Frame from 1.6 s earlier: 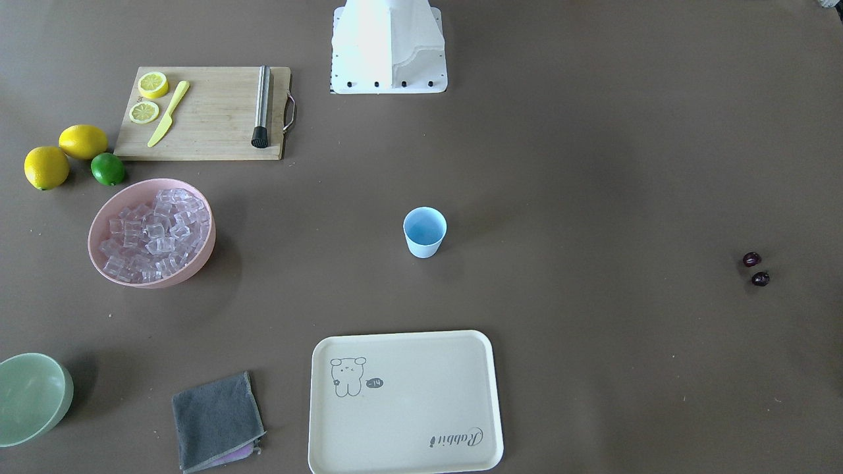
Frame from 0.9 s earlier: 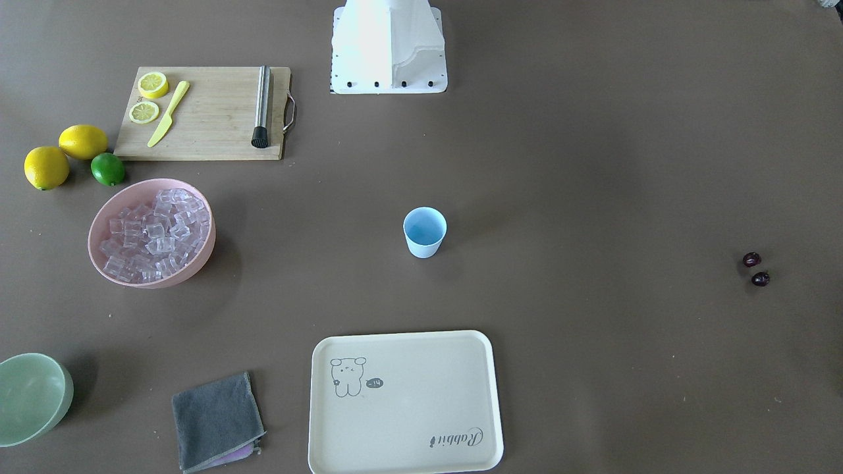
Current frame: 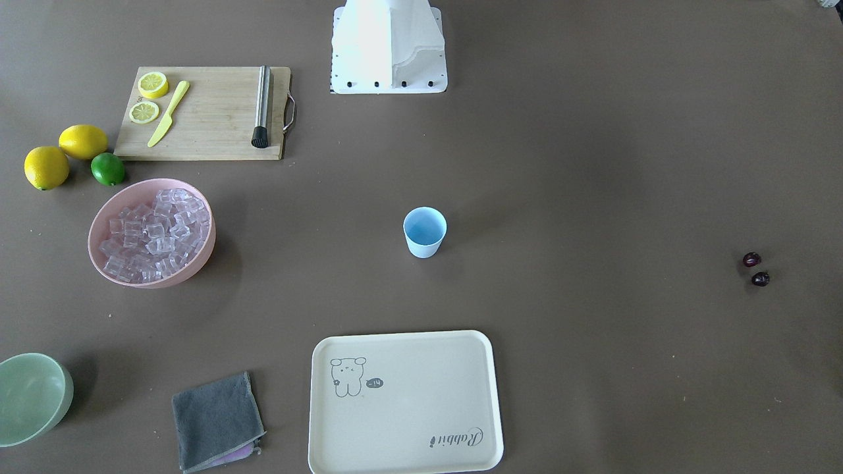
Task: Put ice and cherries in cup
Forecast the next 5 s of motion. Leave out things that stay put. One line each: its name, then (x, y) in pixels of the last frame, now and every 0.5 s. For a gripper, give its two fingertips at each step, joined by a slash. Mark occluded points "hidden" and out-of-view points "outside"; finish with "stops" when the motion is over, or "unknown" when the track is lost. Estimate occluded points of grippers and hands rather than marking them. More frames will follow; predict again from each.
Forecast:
robot's right gripper: outside outside (46, 224)/outside (136, 221)/(73, 239) (185, 225)/(127, 241) (184, 230)/(128, 244) (190, 229)/(135, 243) (196, 228)/(143, 242) (194, 236)/(145, 251) (190, 239)/(157, 249) (186, 242)/(157, 250)

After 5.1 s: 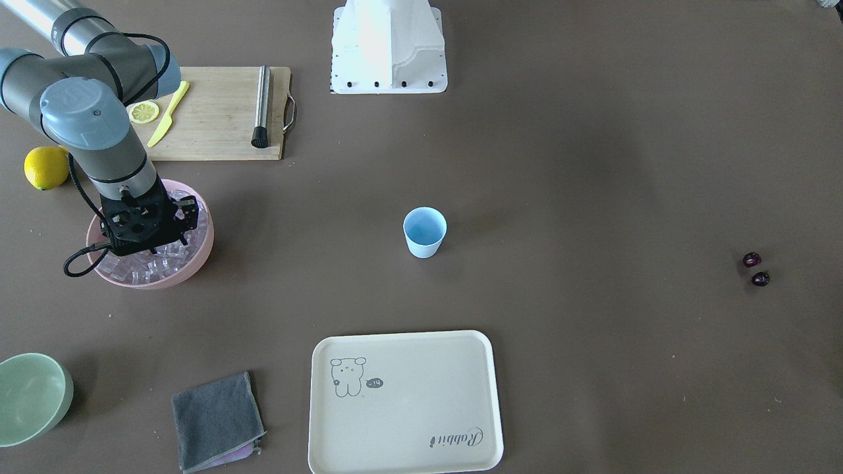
clear ice cube: (171, 246) (168, 250) (165, 254) (174, 257) (261, 248) (348, 239) (411, 234) (416, 235) (421, 237) stops
robot's right gripper: (184, 243)/(156, 251) (167, 250)/(154, 253) (158, 254)/(144, 257) (177, 252)/(163, 256) (269, 245)/(255, 250) (366, 238)/(354, 245) (426, 226)/(415, 232) (435, 219)/(424, 225) (441, 212)/(413, 229) (439, 208)/(392, 236) (374, 244)/(322, 269)

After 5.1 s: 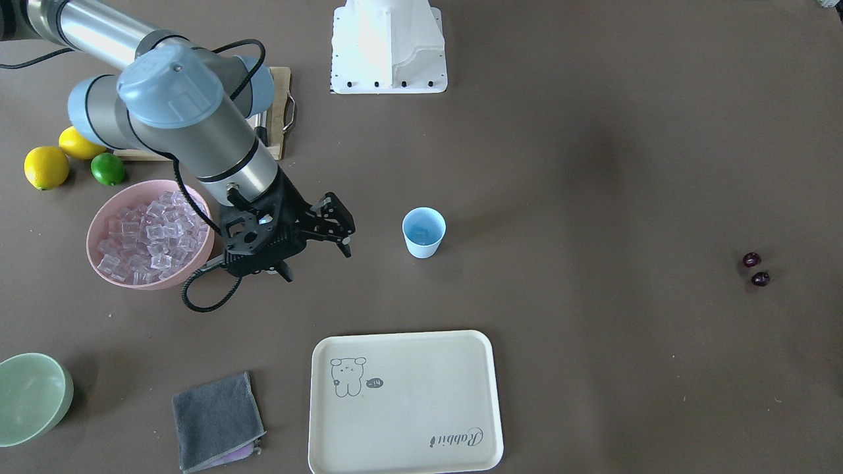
robot's right gripper: (343, 257)/(290, 279) (234, 268)/(179, 283) (165, 246)/(110, 256) (154, 232)/(101, 238) (165, 229)/(127, 234) (173, 227)/(136, 232) (173, 227)/(139, 232) (180, 226)/(144, 231) (179, 226)/(133, 233) stops

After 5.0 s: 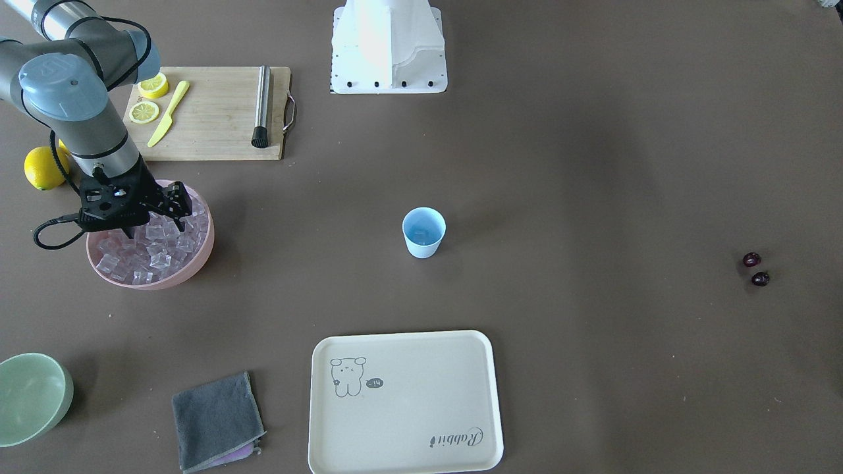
clear ice cube: (154, 232) (149, 235) (144, 237) (151, 241) (233, 250) (313, 258) (385, 259) (404, 241) (413, 229) (416, 229) (421, 237)
clear ice cube: (171, 230) (166, 233) (161, 235) (168, 238) (250, 245) (330, 250) (400, 252) (418, 233) (425, 222) (427, 224) (431, 237)
robot's right gripper: (182, 230)/(136, 236) (175, 235)/(144, 239) (171, 235)/(141, 239) (172, 240)/(140, 244) (241, 240)/(206, 248) (344, 256)/(309, 269) (409, 254)/(379, 268) (432, 233)/(406, 247) (433, 220)/(409, 235) (434, 218)/(410, 232) (446, 205)/(402, 231)

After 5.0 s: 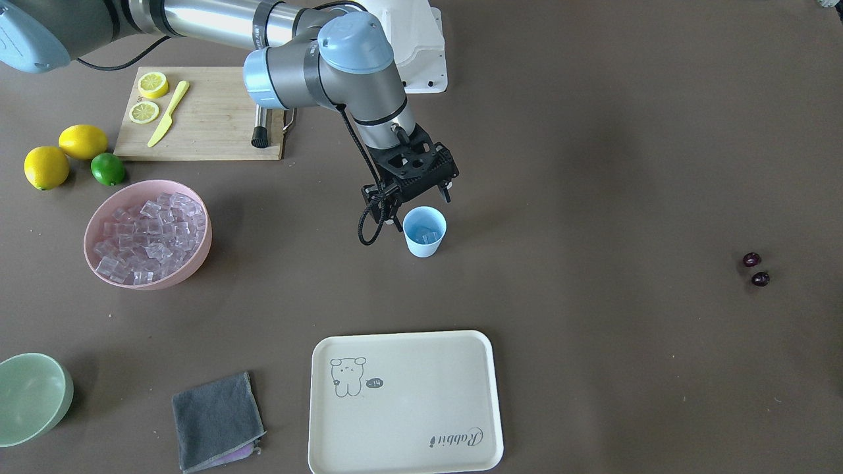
dark red cherry: (751, 259) (751, 259) (751, 259) (751, 259) (751, 259) (751, 259) hidden hidden hidden (757, 282) (706, 273)
dark red cherry: (760, 279) (760, 279) (760, 279) (760, 279) (760, 279) (760, 279) (760, 279) (759, 279) (762, 281) (776, 288) (730, 280)
robot's left gripper: outside outside outside/(821, 243) outside/(806, 266) outside/(806, 271) (811, 273)/(766, 270) (784, 274)/(743, 270) (780, 275)/(742, 273) (764, 278)/(749, 277) (776, 290)/(762, 289) (778, 278)/(762, 276)
robot's right gripper: (446, 205)/(402, 231) (386, 234)/(334, 262) (230, 288)/(166, 311) (50, 309)/outside outside outside outside outside outside outside outside

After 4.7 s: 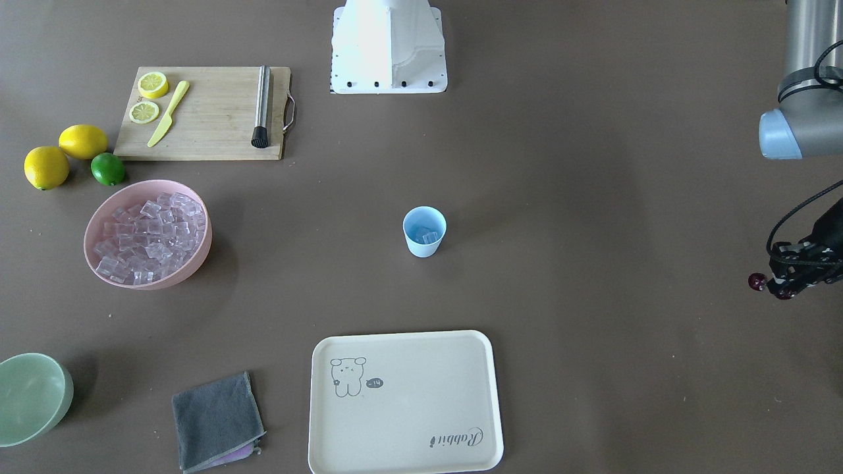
dark red cherry: (757, 282) (667, 266) (576, 250) (499, 236) (440, 223) (421, 228) (419, 240) stops
dark red cherry: (782, 291) (691, 272) (600, 253) (519, 236) (450, 221) (427, 221) (423, 226) stops
robot's left gripper: (786, 291)/(770, 289) (756, 263)/(740, 261) (630, 247)/(615, 243) (499, 235)/(484, 230) (442, 215)/(428, 211) (434, 223)/(419, 218) (449, 222)/(403, 204) (536, 237)/(485, 220) (700, 247)/(648, 233) outside/(790, 232) outside

